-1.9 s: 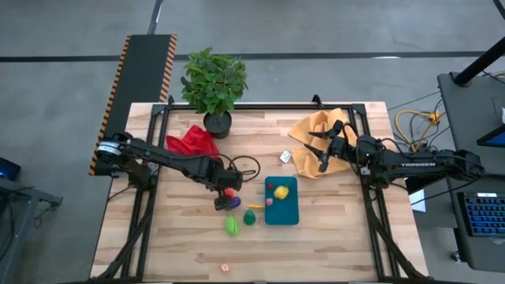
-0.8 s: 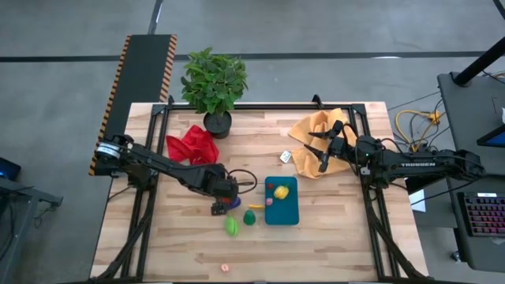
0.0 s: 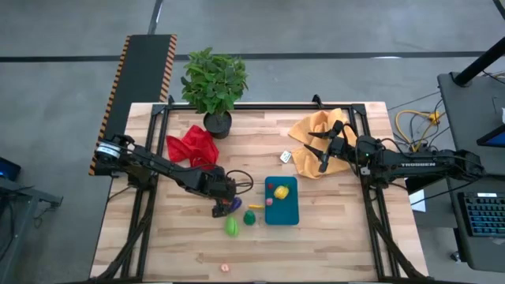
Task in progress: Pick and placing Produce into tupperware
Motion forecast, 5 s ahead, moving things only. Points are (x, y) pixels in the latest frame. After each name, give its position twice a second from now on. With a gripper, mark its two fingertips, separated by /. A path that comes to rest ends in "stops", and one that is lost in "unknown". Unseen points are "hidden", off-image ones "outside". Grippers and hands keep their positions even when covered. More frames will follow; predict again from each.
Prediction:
red toy tomato: (227, 195) hidden hidden hidden (249, 187) (265, 185) hidden (279, 190) stops
robot's left gripper: (229, 188)/(230, 205) (230, 185)/(231, 201) (230, 187)/(231, 199) (234, 187)/(234, 199) (252, 178)/(251, 191) (275, 179)/(273, 192) (279, 178)/(277, 191) (278, 175)/(276, 189) (256, 171)/(259, 186) (235, 183)/(245, 194) (233, 196)/(243, 206)

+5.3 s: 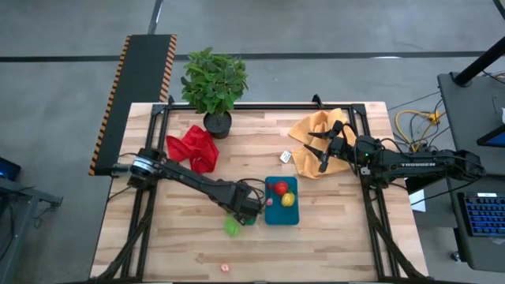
purple toy eggplant: hidden hidden hidden hidden hidden (279, 190) (281, 192) (278, 193) (277, 194) (274, 196) (272, 198)
robot's left gripper: (231, 199)/(240, 210) (231, 200)/(239, 210) (233, 203)/(236, 207) (233, 199)/(234, 203) (255, 188)/(255, 193) (278, 185)/(278, 190) (281, 191)/(280, 196) (277, 191)/(277, 196) (279, 189)/(279, 197) (277, 188)/(277, 198) (265, 192)/(264, 202)

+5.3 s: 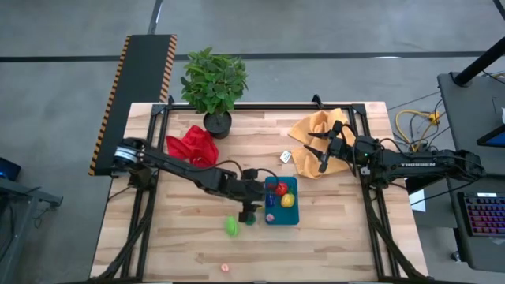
small yellow toy banana: hidden (256, 207) (256, 207) (257, 206) (257, 206) (257, 205) hidden hidden (278, 190) stops
robot's left gripper: (263, 195)/(262, 205) (260, 201)/(260, 211) (261, 198)/(260, 208) (261, 200)/(261, 209) (259, 201)/(259, 210) (258, 203)/(258, 209) (251, 205)/(251, 206) (254, 191)/(254, 191) (273, 187)/(273, 187) (276, 191)/(276, 191) (278, 191)/(278, 192)

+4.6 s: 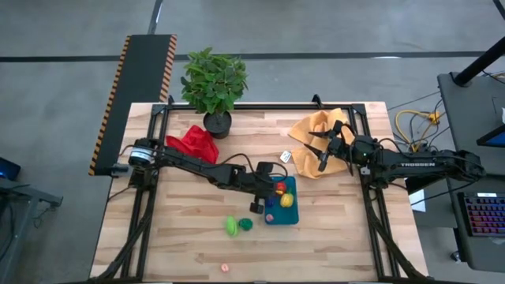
robot's left gripper: (277, 191)/(277, 191) (279, 190)/(278, 192) (275, 186)/(273, 196) (251, 197)/(246, 212) (238, 214)/(233, 229) (235, 217)/(229, 231) (233, 215)/(225, 226) (244, 216)/(238, 228) (247, 217)/(241, 229) stops

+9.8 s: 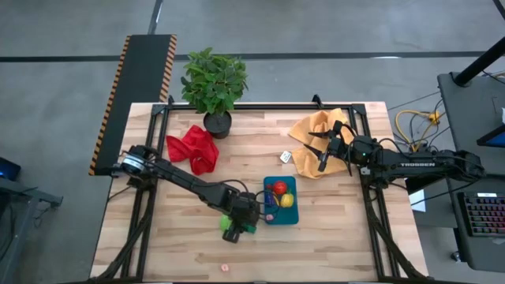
dark green toy vegetable: (249, 226) (254, 220) (265, 210) (278, 201) (280, 200) (278, 197) stops
robot's left gripper: (251, 223)/(248, 230) (253, 219)/(250, 226) (267, 199)/(265, 206) (280, 192)/(278, 200) (280, 193)/(277, 200) (281, 187)/(278, 200) (275, 182)/(273, 199) (244, 183)/(251, 197) (229, 175)/(238, 190) (222, 180)/(233, 193) (217, 193)/(230, 203)

